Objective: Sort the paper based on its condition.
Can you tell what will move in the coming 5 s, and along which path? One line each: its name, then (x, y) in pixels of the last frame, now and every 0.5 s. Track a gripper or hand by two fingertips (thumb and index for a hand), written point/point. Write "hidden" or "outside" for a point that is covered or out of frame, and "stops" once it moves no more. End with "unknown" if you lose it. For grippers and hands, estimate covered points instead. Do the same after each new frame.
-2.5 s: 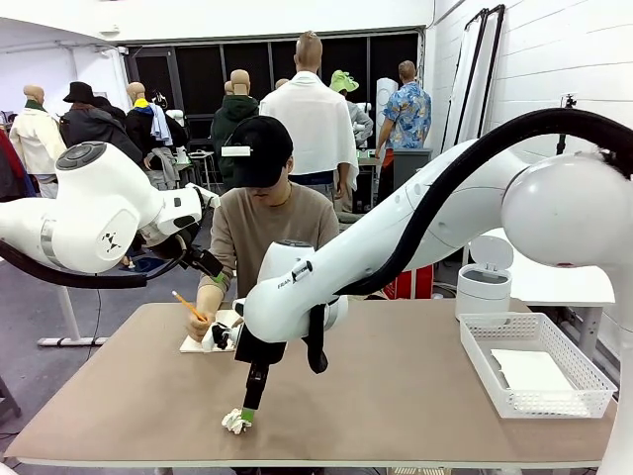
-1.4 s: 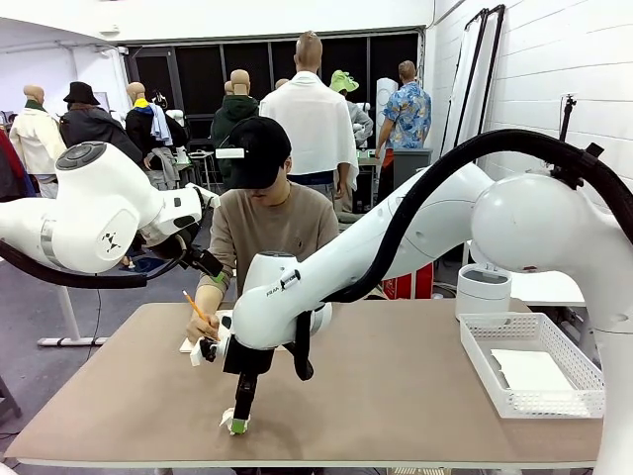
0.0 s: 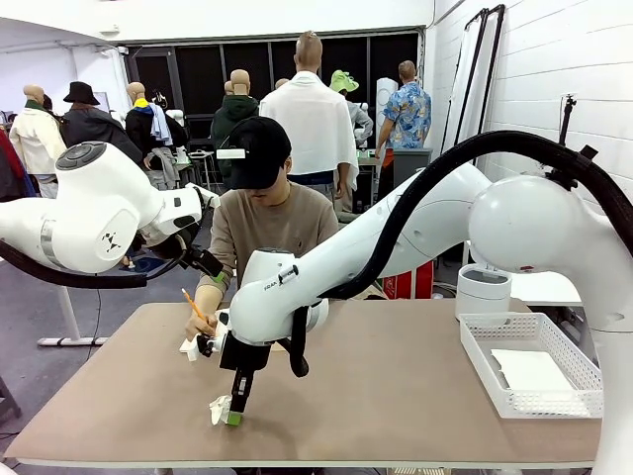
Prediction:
crumpled white paper ball: (225, 411) (222, 399) (265, 356) (321, 308) (348, 286) (374, 256) (415, 207) (431, 215) (447, 223) (463, 232) (472, 243)
orange pencil: (198, 312) (198, 312) (194, 314) (193, 317) (194, 319) (191, 318) (187, 318) stops
hand on the left: (213, 325)/(213, 335) (212, 324)/(210, 335) (208, 328)/(208, 338) (207, 330)/(208, 340) (208, 331)/(209, 340) (205, 331)/(206, 340) (201, 332)/(201, 340) stops
robot's right gripper: (221, 416)/(218, 425) (216, 411)/(216, 413) (257, 376)/(257, 377) (329, 310)/(328, 311) (352, 299)/(350, 299) (357, 284)/(356, 285) (419, 222)/(417, 222) (458, 226)/(456, 225) (460, 231)/(458, 230) (465, 233)/(463, 232) (477, 243)/(475, 242)

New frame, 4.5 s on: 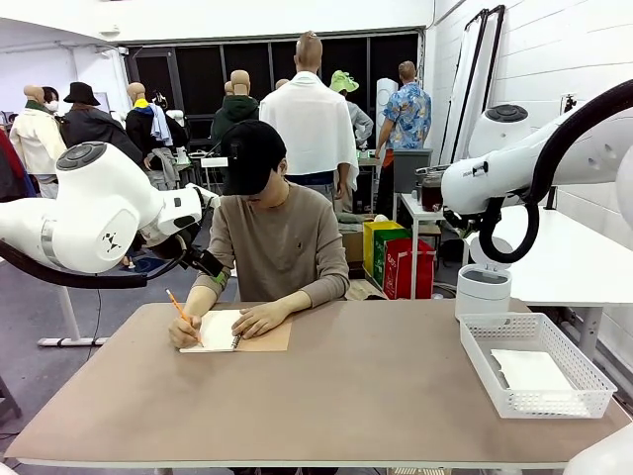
crumpled white paper ball: (463, 232) (472, 243) (477, 254) (479, 262) (480, 269) (480, 270) hidden hidden hidden hidden hidden
orange pencil: (185, 318) (184, 318) (183, 318) (181, 318) (180, 317) (179, 316) (178, 316) (175, 316) stops
hand on the left: (198, 332)/(198, 340) (197, 332)/(197, 340) (195, 333)/(194, 341) (193, 333)/(192, 341) (192, 332)/(191, 340) (190, 332)/(188, 339) (187, 332)/(185, 339) (185, 332)/(182, 339) stops
robot's right gripper: (465, 233)/(463, 232) (477, 243)/(475, 242) (481, 254)/(479, 254) (480, 259)/(478, 258) (479, 265)/(478, 265) (486, 265)/(473, 262) (492, 264)/(462, 258) (478, 270)/(445, 261) (483, 266)/(449, 258) stops

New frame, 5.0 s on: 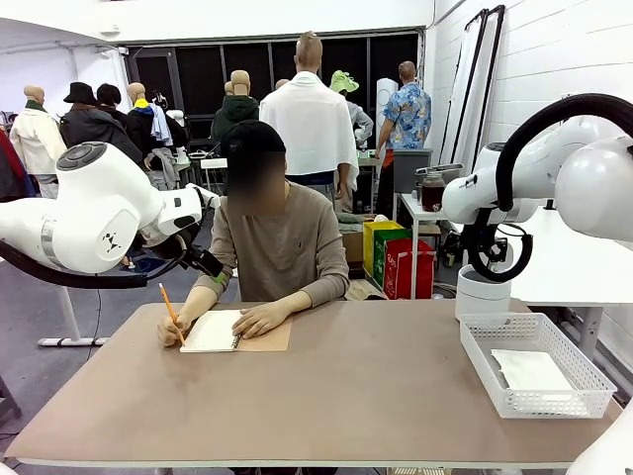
white notebook page: (212, 331) (214, 331) (215, 331) (215, 329) (217, 327) (218, 325) (224, 319) (234, 307) (244, 295) (256, 281) (261, 276)
orange pencil: (172, 315) (202, 318) (270, 313) (294, 322) (303, 326) stops
hand on the left: (182, 331)/(179, 338) (205, 318)/(193, 323) (226, 324)/(217, 327) (228, 331)/(222, 336) (232, 334)/(227, 342) (237, 334)/(230, 343) (247, 326)/(241, 336) (263, 306)/(262, 315) (275, 287)/(278, 295) (278, 262)/(284, 269) (262, 257)/(269, 261)
hand on the right: (239, 312)/(232, 328) (244, 302)/(235, 320) (262, 312)/(269, 318) (288, 322)/(298, 323) (284, 324)/(292, 330) (261, 322)/(261, 337) (248, 322)/(243, 342) (249, 325)/(243, 342) (249, 327)/(243, 342) (249, 327)/(243, 342) (256, 303)/(248, 321)
robot's right gripper: (483, 267)/(449, 259) (474, 263)/(440, 256) (442, 259)/(409, 262) (418, 270)/(392, 279) (420, 274)/(397, 283) (418, 271)/(395, 280) (411, 251)/(387, 260) (404, 254)/(385, 266) stops

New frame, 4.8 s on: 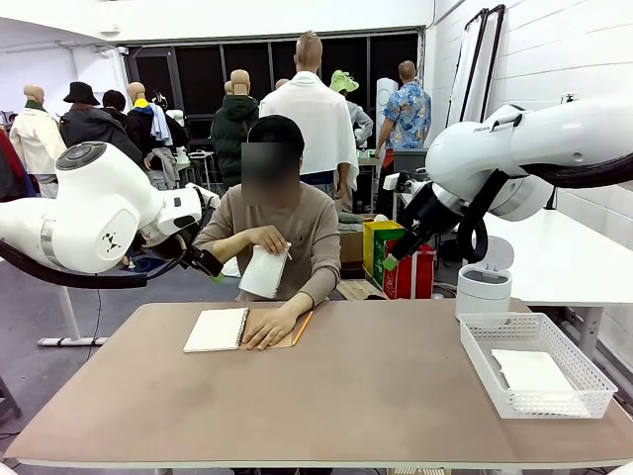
white notebook page: (265, 270) (254, 285) (262, 286) (264, 282) (266, 278) (269, 271) (267, 271) hidden (268, 261) (262, 265) hidden
hand on the left: (279, 244)/(287, 248) (235, 276)/(241, 280) (260, 277)/(261, 284) (264, 274)/(269, 280) (266, 270)/(274, 277) (264, 263)/(273, 275) (261, 261)/(274, 277) (260, 267)/(271, 281) (263, 267)/(267, 280) (259, 264)/(268, 277) (255, 261)/(262, 283)
hand on the right: (249, 327)/(243, 342) (266, 267)/(256, 289) (274, 284)/(270, 294) (279, 273)/(272, 284) (281, 263)/(273, 275) (280, 255)/(271, 269) (267, 258)/(258, 267) (263, 253)/(254, 263) (270, 252)/(259, 264) (262, 253)/(254, 259) (263, 248)/(263, 257)

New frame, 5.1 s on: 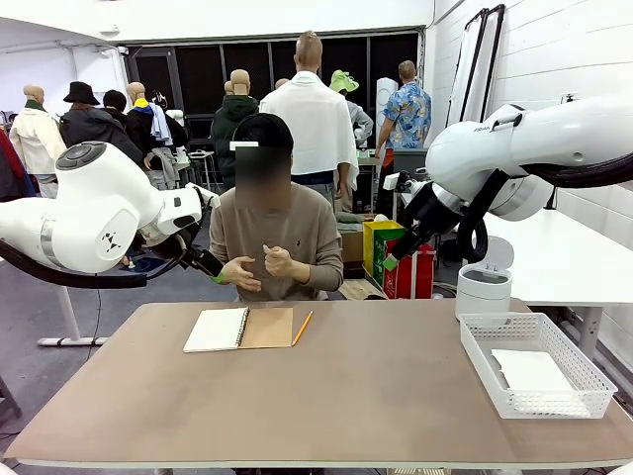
hand on the left: (254, 260)/(260, 284) (252, 266)/(258, 282) (248, 271)/(253, 284) (245, 270)/(249, 281) (243, 270)/(246, 278) (240, 272)/(243, 280) (238, 274)/(240, 281) (236, 278)/(238, 285) (240, 291)/(241, 300) (244, 304)/(244, 315) (244, 305)/(245, 314)
hand on the right: (264, 246)/(266, 256) (274, 270)/(273, 285) (265, 263)/(272, 272) (289, 273)/(296, 283) (308, 283)/(315, 294) (307, 293)/(317, 301) (306, 304)/(318, 308) (301, 311)/(314, 314) (282, 310)/(288, 314) (263, 308)/(262, 314) (259, 308)/(257, 314)
robot's right gripper: (406, 251)/(386, 264) (406, 251)/(386, 264) (406, 251)/(386, 264) (406, 251)/(386, 264) (406, 251)/(386, 264) (404, 252)/(385, 266) (381, 272)/(371, 295) (366, 302)/(364, 330) (366, 302)/(364, 330) (364, 310)/(363, 338) (358, 339)/(357, 370)

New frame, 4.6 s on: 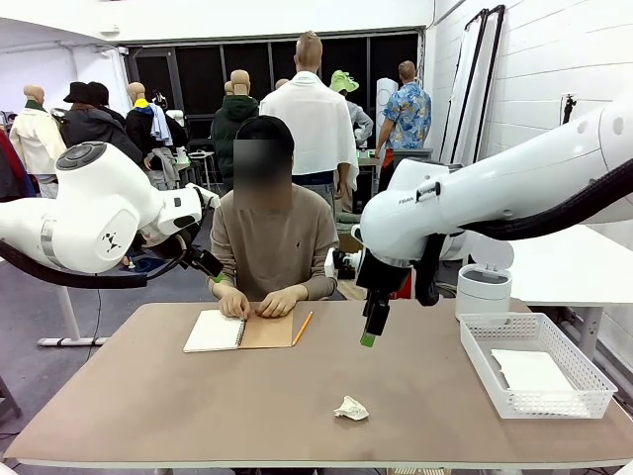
white notebook page: (352, 409) (352, 409) (352, 409) (352, 409) (352, 409) (352, 409) (352, 409) (352, 409) (352, 409) (351, 406) (356, 390)
hand on the left: (244, 307)/(244, 318) (243, 305)/(245, 314) (242, 302)/(245, 310) (240, 300)/(241, 306) (237, 303)/(237, 312) (241, 309)/(242, 321) (243, 313)/(241, 324) (241, 311)/(239, 321) (240, 311)/(238, 321) (237, 308)/(233, 317) (236, 303)/(232, 311)
robot's right gripper: (363, 316)/(362, 344) (358, 345)/(356, 378) (357, 378)/(355, 412) (357, 379)/(354, 413) (356, 381)/(353, 415) (350, 388)/(346, 421) (348, 394)/(344, 427) (350, 396)/(346, 428) (348, 402)/(344, 427) (345, 404)/(343, 415) (347, 397)/(346, 404)

